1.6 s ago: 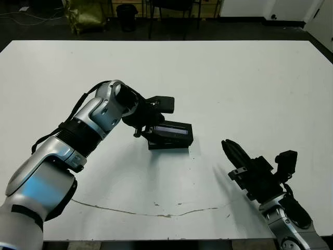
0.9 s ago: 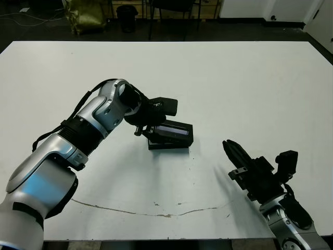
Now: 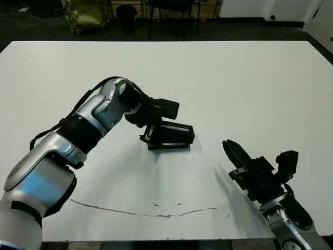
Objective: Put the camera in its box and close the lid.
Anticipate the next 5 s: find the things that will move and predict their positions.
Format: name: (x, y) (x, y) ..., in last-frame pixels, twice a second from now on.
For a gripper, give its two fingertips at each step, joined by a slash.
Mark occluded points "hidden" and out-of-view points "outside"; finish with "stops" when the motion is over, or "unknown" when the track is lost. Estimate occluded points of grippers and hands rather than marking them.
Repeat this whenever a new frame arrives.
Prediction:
left gripper: (168, 141)/(171, 128) (166, 140)/(170, 127) (165, 140)/(169, 127) (163, 139)/(167, 124) (162, 138)/(164, 119) (159, 138)/(161, 118) (161, 141)/(162, 121) (166, 143)/(164, 124) (167, 122)/(165, 110) (155, 134)/(158, 108) (152, 138)/(156, 106)

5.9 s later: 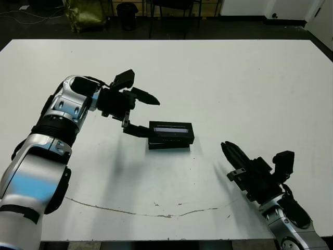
black windowed box lid: (172, 133) (172, 133) (172, 133) (172, 133) (172, 133) (172, 133) (172, 133) (172, 133) (173, 133) (177, 122) (176, 116)
left gripper: (157, 135)/(160, 104) (159, 136)/(160, 106) (161, 137)/(160, 107) (160, 138)/(157, 111) (158, 142)/(156, 118) (160, 144)/(158, 118) (161, 144)/(159, 119) (161, 142)/(159, 121) (162, 139)/(160, 125) (165, 128)/(163, 117) (164, 124)/(162, 110)

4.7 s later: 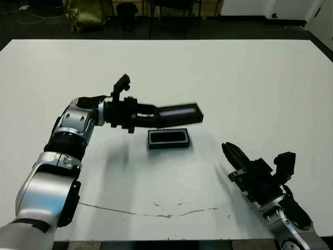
black windowed box lid: (179, 115) (174, 117) (171, 119) (173, 123) (178, 127) (176, 131) (175, 132) (171, 134) (170, 136) (168, 137) (169, 139)
left gripper: (166, 122)/(164, 110) (162, 126)/(160, 110) (159, 127)/(158, 108) (161, 130)/(160, 111) (165, 134)/(163, 115) (164, 138)/(162, 119) (163, 139)/(161, 120) (159, 141)/(158, 122) (157, 142)/(156, 124) (153, 145)/(152, 127) (156, 147)/(154, 129)

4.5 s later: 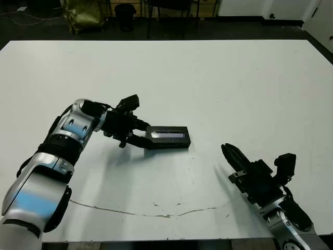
left gripper: (153, 145)/(152, 127) (156, 147)/(154, 129) (156, 152)/(154, 131) (141, 161)/(142, 128) (103, 148)/(90, 123) (95, 125)/(74, 123) (129, 114)/(118, 113) (152, 111)/(148, 110) (160, 118)/(156, 118) (168, 126)/(164, 126) (171, 131)/(167, 130)

